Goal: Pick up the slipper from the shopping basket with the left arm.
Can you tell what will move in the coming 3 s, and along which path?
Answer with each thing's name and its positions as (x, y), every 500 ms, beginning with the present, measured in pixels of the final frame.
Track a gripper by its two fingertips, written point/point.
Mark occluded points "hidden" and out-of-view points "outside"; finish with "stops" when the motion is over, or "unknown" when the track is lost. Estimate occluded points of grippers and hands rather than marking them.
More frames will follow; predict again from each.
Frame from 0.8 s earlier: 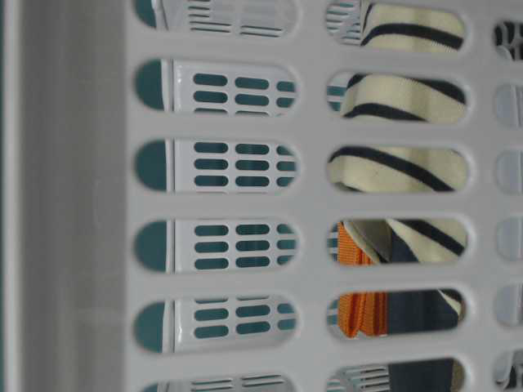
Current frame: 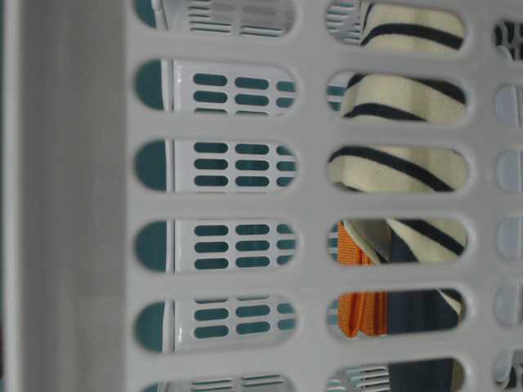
cream and navy striped slipper: (410, 204) (410, 204) (409, 203) (406, 200) (183, 184) (72, 180) (82, 188)
black and white robot gripper: outside (219, 165)/(212, 147) (286, 162)/(280, 144) (391, 159)/(386, 139) (162, 162)/(158, 145) (53, 160)/(49, 143) (63, 167)/(59, 150)

